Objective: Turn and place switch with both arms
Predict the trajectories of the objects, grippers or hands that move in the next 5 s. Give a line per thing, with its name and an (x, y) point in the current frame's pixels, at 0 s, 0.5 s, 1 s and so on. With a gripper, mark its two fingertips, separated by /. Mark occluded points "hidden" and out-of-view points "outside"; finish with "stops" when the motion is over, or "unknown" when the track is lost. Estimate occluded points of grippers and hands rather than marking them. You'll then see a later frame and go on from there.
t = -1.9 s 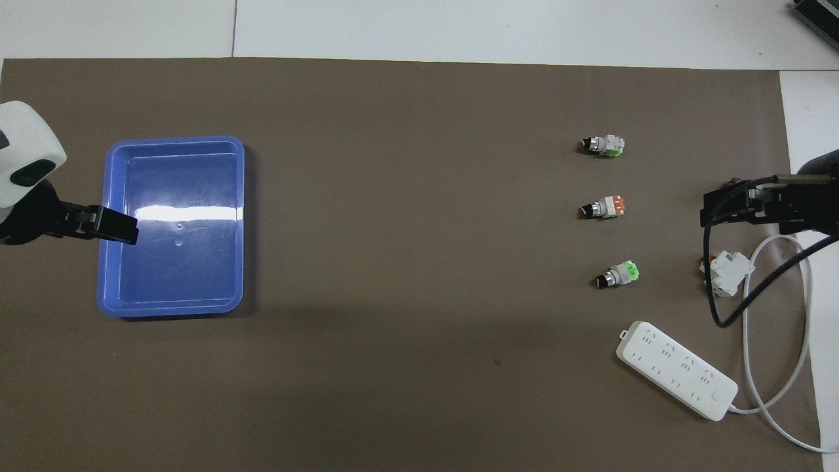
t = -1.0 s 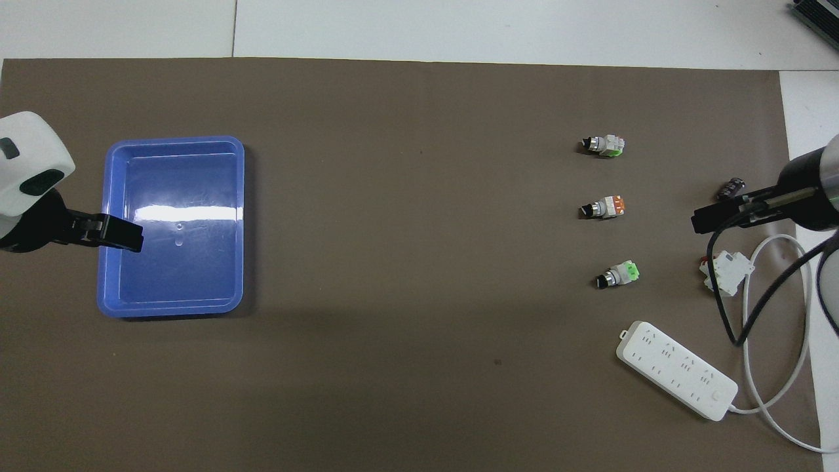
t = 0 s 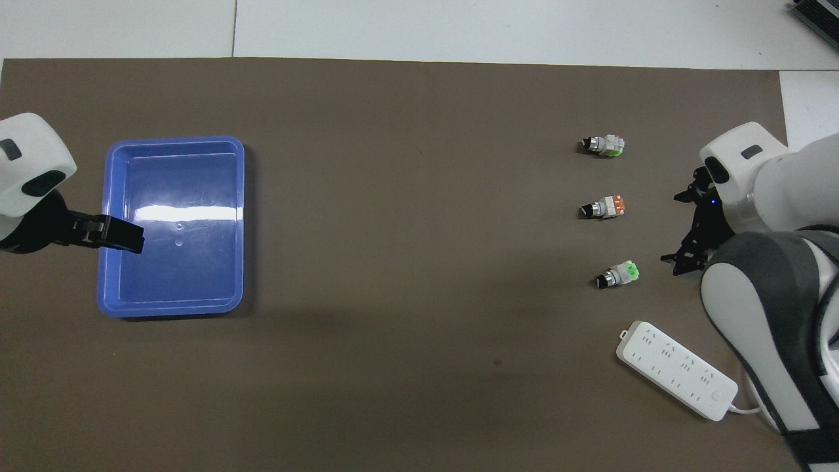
green-backed rotary switch with black knob: (619, 275) (619, 275) (619, 275) (619, 275) (619, 275) (620, 276) (610, 270) (573, 264) (526, 267) (479, 271) (455, 282)
robot's left gripper: (136, 244)/(67, 237) (140, 256)/(72, 249) (142, 265)/(74, 258) (143, 268)/(76, 262) (141, 267)/(74, 261) (142, 267)/(75, 262) (169, 263)/(111, 260) (255, 247)/(211, 247) (333, 254)/(299, 247) (402, 272)/(374, 259) (432, 271)/(411, 260)
robot's right gripper: (679, 201)/(667, 257) (635, 210)/(645, 261) (617, 227)/(630, 274) (614, 242)/(630, 284) (619, 253)/(635, 293) (615, 264)/(624, 288) (610, 261)/(614, 280) (572, 254)/(575, 274) (520, 249)/(522, 272) (478, 257)/(479, 282) (454, 269)/(454, 295)

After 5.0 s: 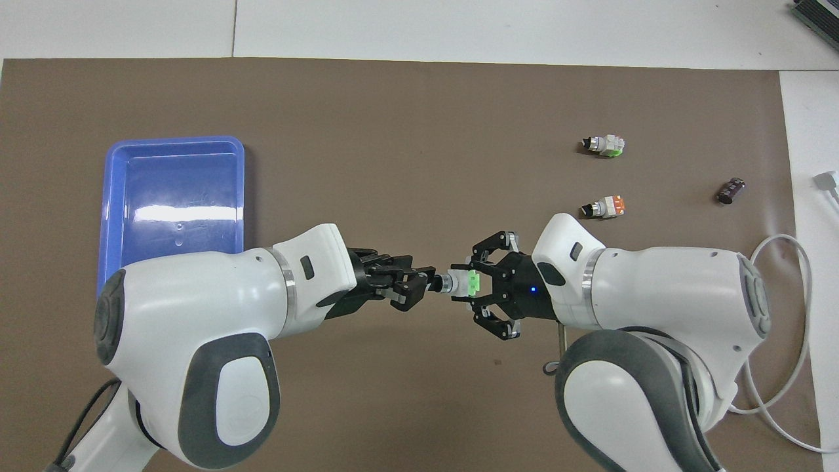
robot's left gripper: (432, 271)/(411, 261) (431, 270)/(411, 259) (439, 293)/(422, 280) (440, 300)/(425, 287) (420, 289)/(403, 275) (426, 290)/(410, 276) (436, 291)/(420, 277) (434, 290)/(421, 278) (430, 288)/(426, 284) stops

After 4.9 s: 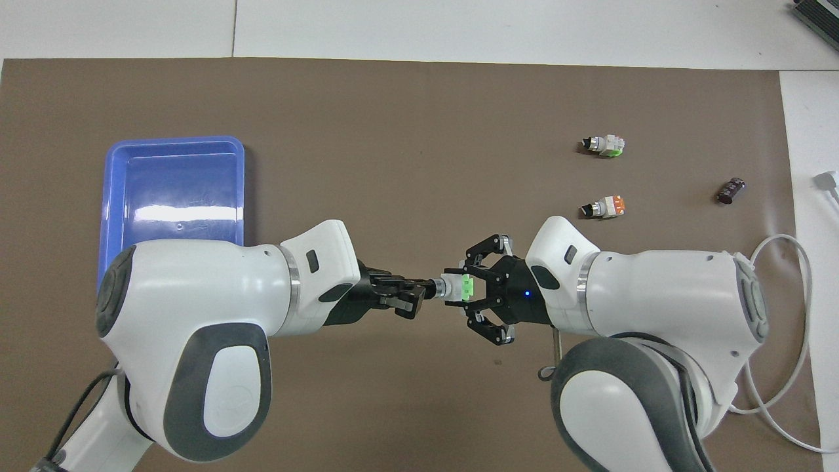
green-backed rotary switch with black knob: (450, 287) (450, 286) (450, 284) (451, 282) (452, 278) (452, 276) (451, 275) (444, 268) (414, 257) (352, 253) (256, 242)
robot's left gripper: (430, 287)/(426, 285) (431, 285)/(426, 286) (431, 280)/(427, 284) (430, 277)/(428, 283) (429, 270)/(429, 278) (428, 269)/(430, 276) (427, 269)/(430, 276) (425, 264)/(428, 271) (400, 250)/(402, 257) (339, 247)/(338, 254) (234, 229)/(231, 234)
robot's right gripper: (448, 272)/(448, 299) (448, 272)/(448, 299) (449, 270)/(449, 296) (450, 268)/(450, 295) (452, 263)/(451, 290) (452, 262)/(451, 289) (451, 261)/(450, 288) (451, 257)/(449, 294) (455, 246)/(453, 309) (511, 199)/(507, 261) (562, 173)/(549, 235)

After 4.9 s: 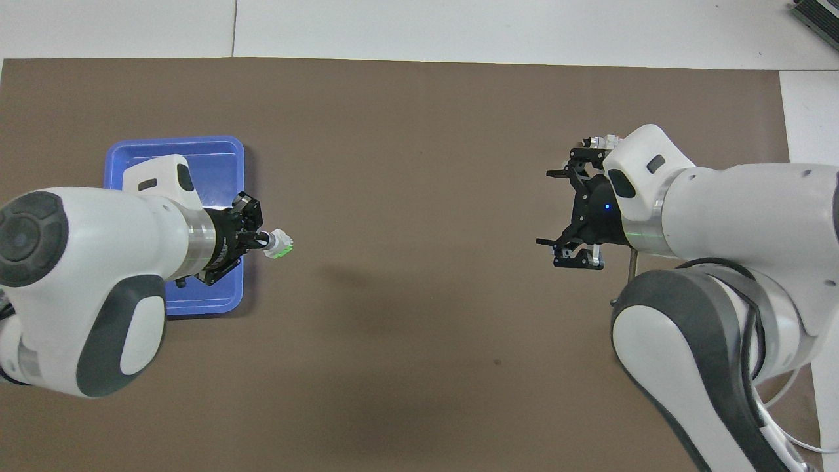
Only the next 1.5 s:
green-backed rotary switch with black knob: (274, 243) (187, 240) (169, 257) (160, 274)
robot's left gripper: (259, 234)/(256, 239) (170, 230)/(164, 233) (158, 243)/(149, 245) (150, 222)/(97, 232)
robot's right gripper: (552, 176)/(542, 237) (609, 159)/(572, 212) (672, 147)/(609, 169) (715, 172)/(646, 174)

